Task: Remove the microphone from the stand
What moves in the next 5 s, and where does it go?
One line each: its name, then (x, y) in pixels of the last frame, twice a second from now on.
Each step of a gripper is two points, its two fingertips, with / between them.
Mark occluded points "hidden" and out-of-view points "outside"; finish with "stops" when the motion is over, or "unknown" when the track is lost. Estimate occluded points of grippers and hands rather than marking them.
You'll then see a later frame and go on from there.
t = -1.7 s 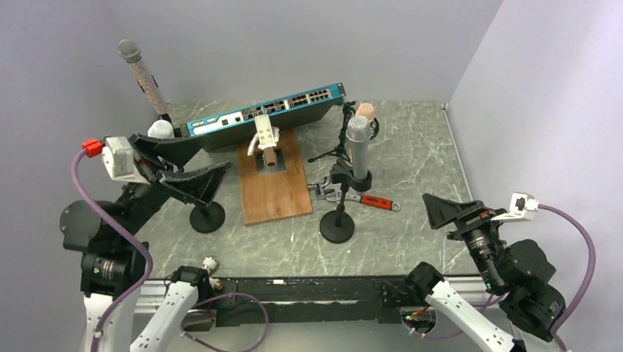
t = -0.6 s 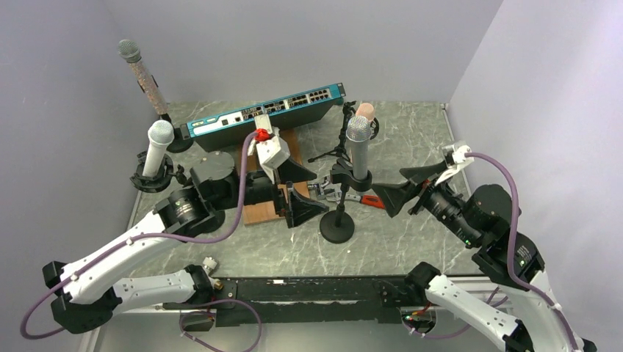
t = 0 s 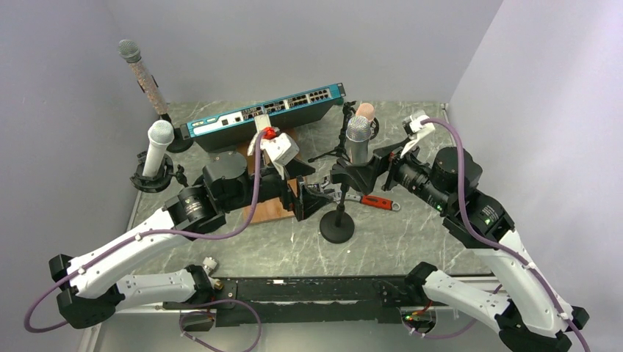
silver microphone: (358, 147) (357, 146) (353, 148) (340, 154) (335, 158) (336, 158) (336, 155) (345, 134) (381, 121) (427, 143) (433, 158)
robot's left gripper: (315, 171)/(332, 197) (308, 177)/(325, 203) (310, 178)/(325, 206) (297, 164)/(311, 195) (317, 164)/(326, 195) (324, 164)/(328, 194) (327, 176)/(329, 185) (326, 173)/(329, 184) (332, 169)/(336, 183) (322, 167)/(333, 192) (338, 150)/(352, 166)
robot's right gripper: (347, 165)/(374, 150) (349, 161)/(365, 149) (348, 161)/(357, 152) (331, 173)/(337, 161) (329, 174)/(334, 161) (329, 173)/(335, 161) (329, 173)/(335, 161) (335, 160)/(343, 149) (365, 103)/(377, 99) (419, 146)/(433, 147) (420, 162)/(433, 164)

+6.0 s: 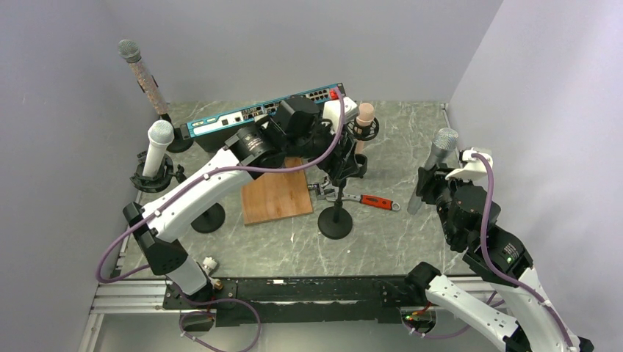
silver microphone: (433, 168) (431, 168) (429, 168) hidden hidden (414, 168) (412, 152) (416, 151) (416, 151) (416, 152) (417, 168)
robot's left gripper: (341, 151)/(358, 170) (347, 154)/(353, 162) (349, 180)/(351, 183) (339, 172)/(355, 188) (296, 141)/(318, 170) (275, 151)/(298, 179) (266, 144)/(291, 169) (270, 144)/(293, 167) (274, 145)/(296, 167) (282, 148)/(303, 171) (288, 150)/(307, 174)
robot's right gripper: (422, 167)/(435, 169) (419, 167)/(432, 169) (418, 167)/(431, 169) (410, 172)/(423, 173) (408, 180)/(420, 182) (410, 162)/(418, 168) (407, 147)/(408, 155) (416, 150)/(416, 158) (417, 146)/(416, 159) (415, 138)/(419, 161) (413, 142)/(429, 165)

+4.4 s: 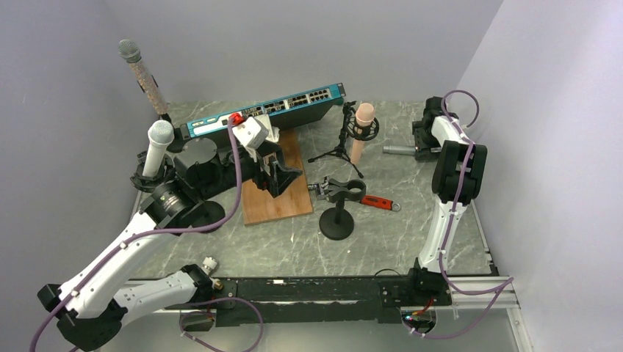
silver microphone: (416, 151) (418, 165) (414, 184) (411, 198) (410, 203) stops
pink microphone: (361, 131) (361, 131) (361, 131) (361, 131) (361, 131) (361, 131) (361, 131) (363, 122) (370, 96) (419, 109) (439, 144)
robot's left gripper: (280, 147)/(301, 170) (288, 151)/(307, 174) (291, 152)/(311, 175) (303, 140)/(322, 166) (289, 150)/(310, 173) (291, 151)/(311, 175) stops
robot's right gripper: (415, 137)/(418, 160) (415, 143)/(429, 166) (390, 167)/(415, 181) (400, 180)/(420, 199) (367, 152)/(394, 158) (349, 116)/(380, 116) (354, 114)/(377, 114) (357, 117)/(374, 117) (366, 77)/(385, 77) (429, 95)/(446, 104) (462, 134)/(469, 150)

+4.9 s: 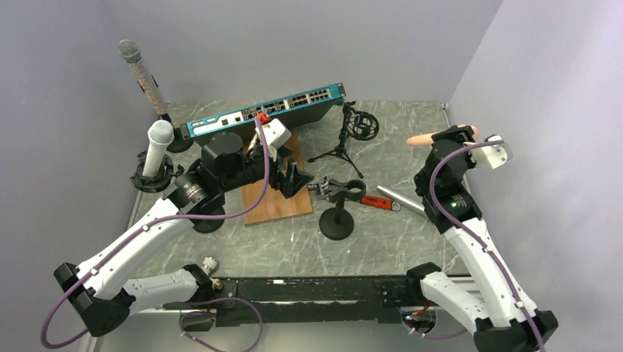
pink microphone: (443, 136) (421, 180) (412, 188) (412, 190) (413, 190) (413, 186) (413, 185) (413, 185) (413, 185) (413, 185) hidden
robot's right gripper: (458, 127)/(467, 143) (443, 175)/(443, 190) (437, 187)/(434, 200) (437, 189)/(434, 202) (437, 183)/(434, 203) (441, 173)/(442, 200) (385, 147)/(403, 163) (376, 127)/(397, 137) (363, 132)/(388, 139) (377, 151)/(393, 166) (339, 144)/(340, 159)

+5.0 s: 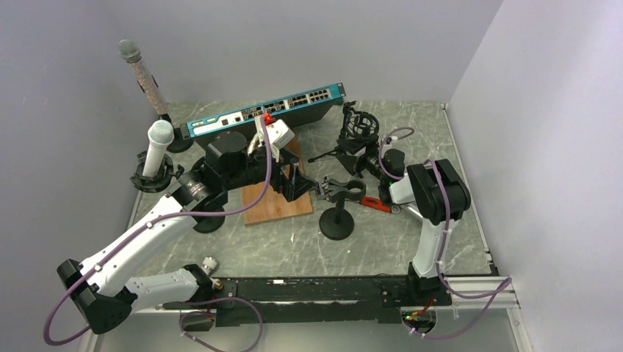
robot's right gripper: (338, 140)/(337, 155) (337, 126)/(336, 136) (338, 132)/(338, 136) (340, 132)/(343, 135) (340, 140)/(344, 142) (332, 153)/(342, 165) (341, 136)/(346, 150) (344, 132)/(346, 138) (339, 131)/(342, 134) (334, 132)/(342, 138) (340, 137)/(346, 149)

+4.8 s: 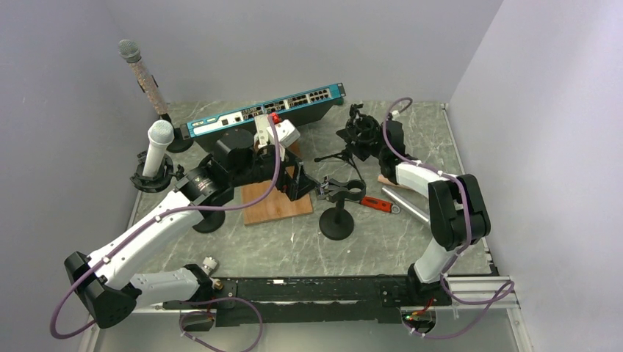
black tripod stand with shock mount: (353, 140) (353, 142) (353, 140) (354, 133) (357, 130) (355, 128) (361, 133) (363, 135) (363, 135) (363, 134) (359, 131)
robot's left gripper: (302, 162)/(319, 184) (303, 163)/(319, 186) (302, 163)/(319, 185) (303, 164)/(321, 185) (303, 163)/(321, 185) (304, 164)/(321, 186) (305, 165)/(322, 186) (316, 175)/(332, 198) (312, 171)/(329, 196) (310, 171)/(328, 195) (307, 167)/(326, 191)
robot's right gripper: (337, 133)/(346, 145) (345, 143)/(347, 155) (346, 129)/(347, 140) (346, 130)/(346, 132) (347, 129)/(348, 131) (347, 127)/(349, 129) (351, 133)/(361, 145) (353, 136)/(356, 153) (356, 134)/(355, 144) (356, 136)/(356, 137) (355, 133)/(356, 133)

